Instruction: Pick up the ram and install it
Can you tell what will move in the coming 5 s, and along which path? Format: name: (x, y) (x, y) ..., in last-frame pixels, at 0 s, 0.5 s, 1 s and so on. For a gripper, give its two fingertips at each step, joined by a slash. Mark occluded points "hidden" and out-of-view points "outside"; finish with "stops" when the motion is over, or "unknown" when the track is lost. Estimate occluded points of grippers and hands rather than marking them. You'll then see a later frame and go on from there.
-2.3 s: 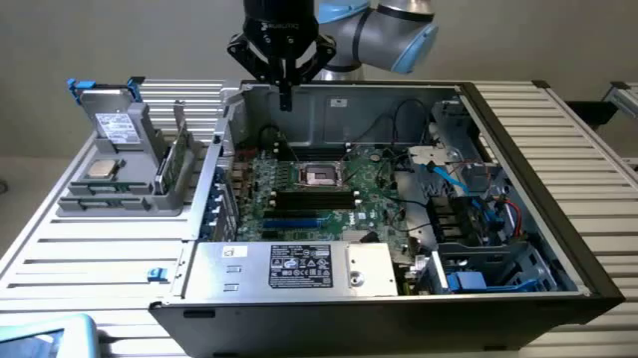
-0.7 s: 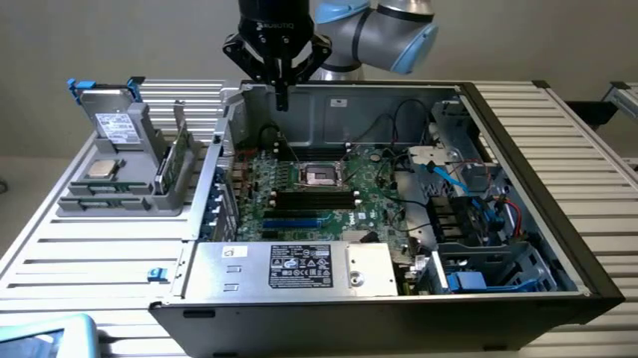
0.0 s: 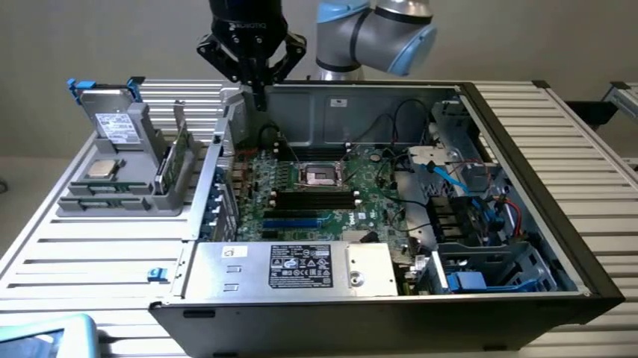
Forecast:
gripper: (264, 106)/(263, 106) (247, 105)/(247, 105) (231, 105)/(231, 105) (214, 105)/(214, 105) (198, 105)/(197, 105) (181, 105)/(180, 105) (164, 105)/(163, 105) (147, 106)/(147, 106) (131, 105)/(130, 105) (115, 106)/(114, 106) (99, 107)/(99, 107)

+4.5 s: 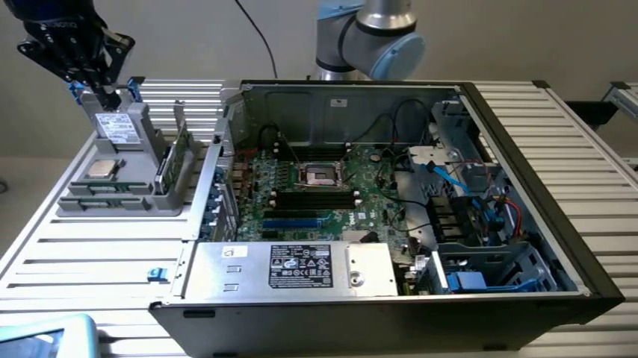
gripper: (115, 106)/(114, 106) (99, 107)/(99, 107) (85, 108)/(84, 108) (73, 109)/(72, 109) (62, 109)/(62, 109) stops

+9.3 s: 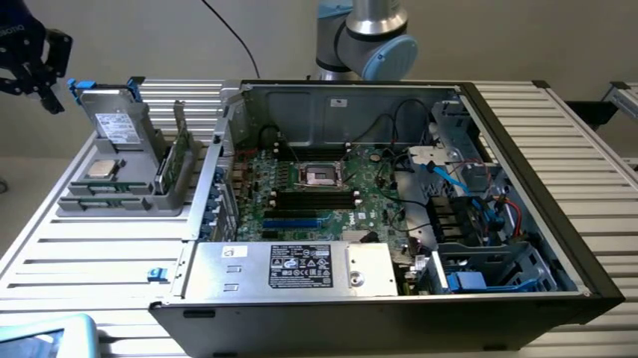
gripper: (55, 109)/(55, 109) (55, 109)/(54, 110) (54, 110)/(53, 110) (53, 111)/(53, 111) (52, 112)/(52, 112) (50, 114)/(50, 114) (48, 116)/(48, 117) (49, 117)/(49, 117) (49, 117)/(49, 117) (53, 114)/(45, 120) (56, 110)/(40, 124)

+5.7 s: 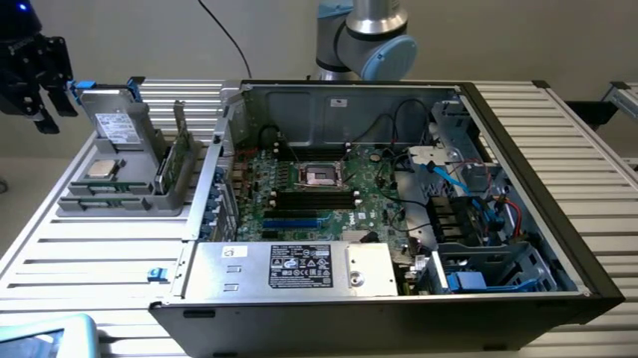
gripper: (68, 116)/(52, 131) (71, 120)/(55, 136) (74, 124)/(59, 140) (75, 126)/(61, 142) (76, 128)/(62, 143) (79, 132)/(65, 148) (82, 137)/(68, 153) (84, 142)/(71, 159) (88, 147)/(75, 164) (90, 154)/(77, 170) (95, 158)/(82, 174)

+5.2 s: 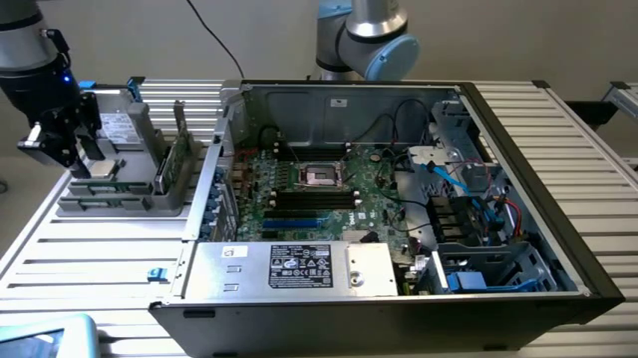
gripper: (96, 159)/(83, 176) (97, 163)/(85, 180) (99, 167)/(87, 184) (101, 170)/(89, 187) (103, 174)/(91, 191) (105, 178)/(93, 194) (107, 181)/(96, 198) (109, 184)/(98, 201) (110, 186)/(98, 202) (112, 189)/(101, 206) (113, 191)/(102, 208)

